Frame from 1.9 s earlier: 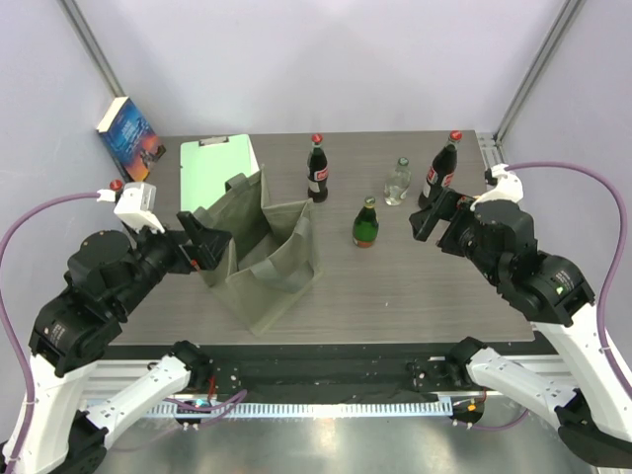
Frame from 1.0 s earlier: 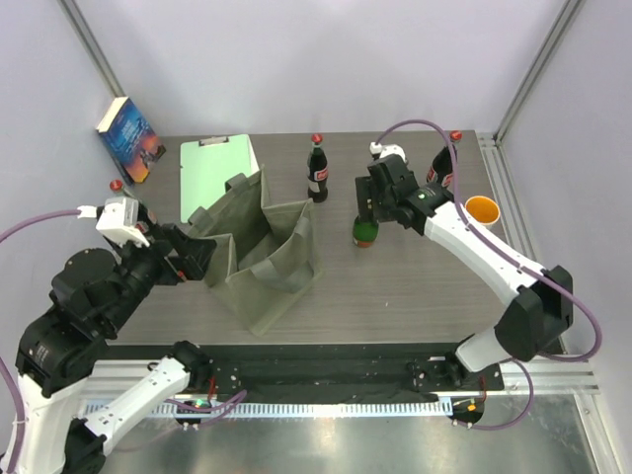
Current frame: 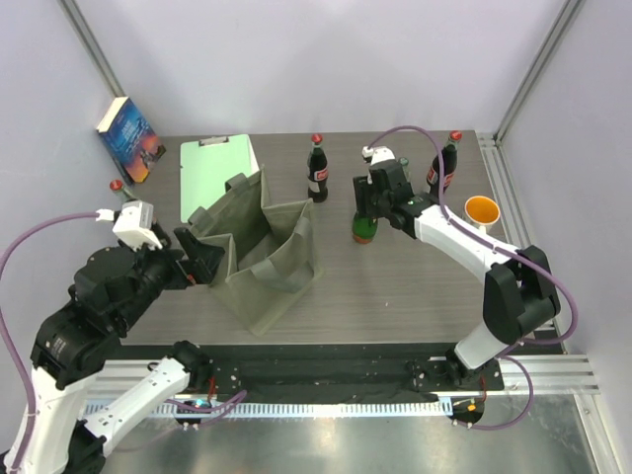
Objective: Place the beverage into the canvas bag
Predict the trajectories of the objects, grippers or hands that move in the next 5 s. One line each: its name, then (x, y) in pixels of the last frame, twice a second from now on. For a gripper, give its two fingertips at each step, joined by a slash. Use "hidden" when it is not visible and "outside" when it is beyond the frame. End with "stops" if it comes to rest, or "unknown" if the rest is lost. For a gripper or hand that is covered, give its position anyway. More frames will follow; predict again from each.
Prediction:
green glass bottle: (365, 221) (366, 219) (377, 224) (378, 204) (369, 173) (340, 168) (290, 170) (260, 181) (249, 189) (246, 195) (243, 201)
robot's left gripper: (186, 251)/(223, 247) (196, 258)/(232, 251) (192, 258)/(229, 245) (205, 254)/(240, 242) (230, 249)/(233, 248) (236, 247)/(236, 247) (242, 247)/(242, 247) (243, 246)/(243, 246) (239, 247)/(240, 247) stops
robot's right gripper: (361, 207)/(380, 203) (362, 203)/(374, 200) (372, 211)/(384, 208) (372, 185)/(384, 181) (369, 132)/(381, 129) (328, 130)/(340, 125) (264, 129)/(276, 120) (231, 140)/(243, 130) (226, 158)/(237, 149) (219, 157)/(230, 147) (217, 163)/(227, 154)

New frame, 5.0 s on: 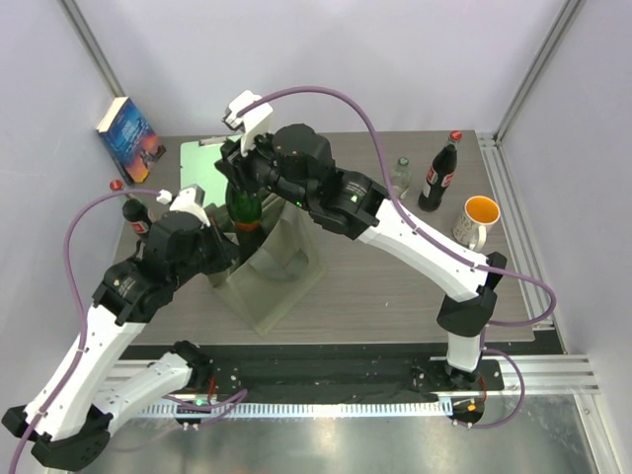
green glass bottle: (243, 201) (243, 204) (249, 216) (266, 217) (278, 212) (276, 214) (274, 217) (273, 223) (273, 229) stops
robot's right gripper: (216, 164)/(227, 154) (214, 166)/(225, 156) (228, 198)/(237, 188) (256, 195)/(265, 186) (265, 187)/(274, 178) (249, 189)/(257, 180) (249, 195)/(256, 186) (260, 213)/(267, 205) (263, 212)/(270, 205) (264, 213)/(272, 206) (265, 211)/(275, 202)

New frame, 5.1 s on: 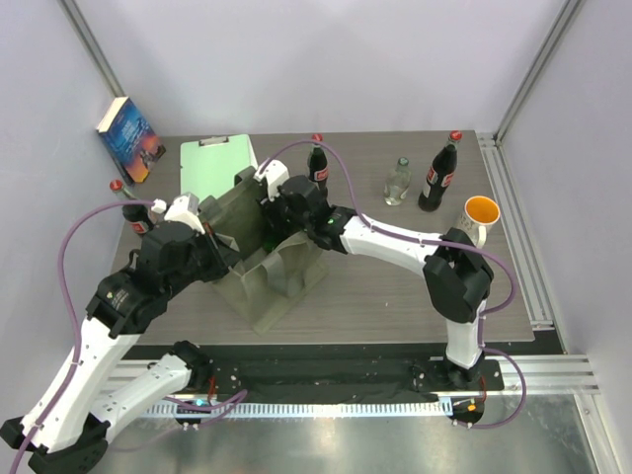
robot's left gripper: (238, 255)/(239, 255) (239, 255)/(240, 255) (238, 256)/(238, 256) (237, 257)/(238, 257) (237, 258)/(238, 258) (220, 268)/(243, 261) (215, 268)/(242, 261) stops
robot's right gripper: (266, 211)/(276, 202) (269, 213)/(282, 202) (271, 207)/(286, 194) (271, 192)/(290, 177) (296, 169)/(318, 158) (397, 139)/(423, 139) (444, 141)/(470, 145) (446, 141)/(471, 144) (442, 148)/(457, 149) (445, 154)/(460, 154) (451, 165)/(461, 165)

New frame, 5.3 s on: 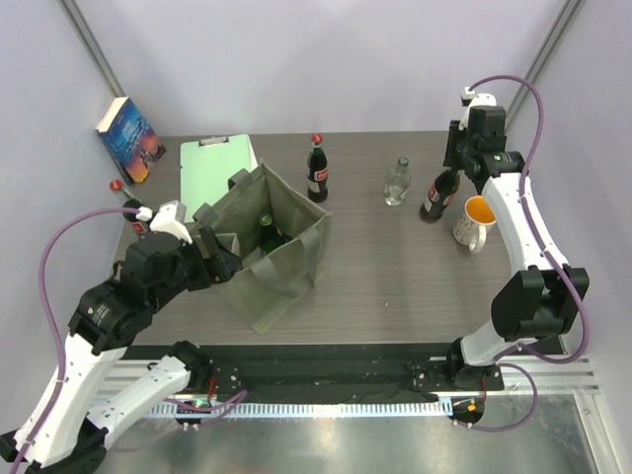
cola bottle with red cap: (442, 191) (442, 188) (442, 187) (441, 186) (441, 188) (441, 193) (426, 208) (396, 224) (387, 227) (386, 228) (391, 226)
robot's right gripper: (449, 156)/(460, 157) (448, 150)/(458, 150) (447, 145)/(457, 145) (441, 153)/(456, 153) (442, 157)/(456, 157) (444, 164)/(457, 164) (429, 182)/(441, 181) (388, 198)/(400, 194) (380, 200)/(393, 196) stops

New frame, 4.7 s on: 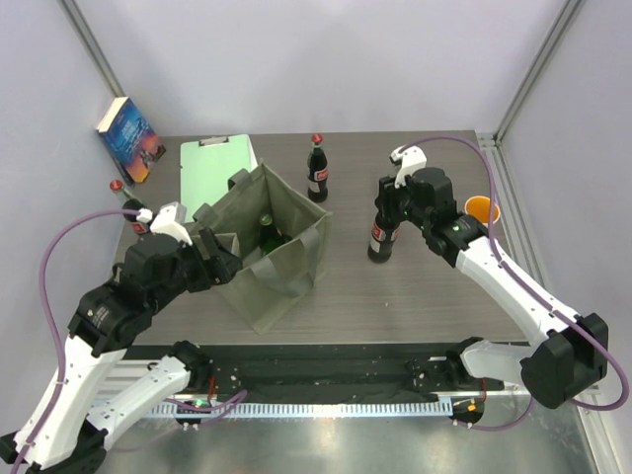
cola bottle with red cap: (385, 228) (396, 224) (398, 180) (382, 159) (332, 148) (296, 170) (289, 190) (297, 206) (299, 219) (296, 225) (293, 229)
robot's left gripper: (213, 266)/(240, 259) (226, 262)/(232, 261) (231, 261)/(231, 260) (236, 258)/(236, 258) (237, 258)/(238, 258) (238, 257)/(239, 257) (237, 258)/(237, 258) stops
robot's right gripper: (377, 202)/(391, 197) (387, 205)/(399, 201) (392, 143)/(406, 138) (370, 104)/(384, 98) (318, 102)/(330, 93) (268, 103)/(278, 93) (265, 152)/(274, 143) (283, 171)/(291, 160) (286, 195)/(292, 185) (281, 205)/(287, 194) (280, 213)/(285, 202)

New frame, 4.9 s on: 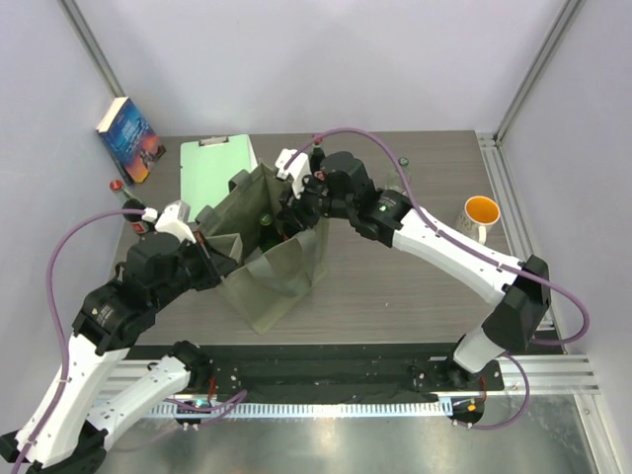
robot's left gripper: (235, 261)/(235, 261) (235, 261)/(235, 261) (234, 262)/(234, 262) (234, 263)/(234, 263) (234, 263)/(234, 263) (234, 263)/(234, 263) (234, 263)/(234, 263) (227, 265)/(238, 262) (215, 267)/(246, 259) stops
robot's right gripper: (279, 213)/(285, 202) (277, 216)/(283, 206) (280, 219)/(286, 209) (278, 217)/(285, 206) (275, 214)/(285, 198) (275, 213)/(288, 194) (276, 205)/(292, 184) (282, 180)/(301, 159) (356, 139)/(393, 130) (394, 156)/(430, 153) (390, 169)/(422, 164)

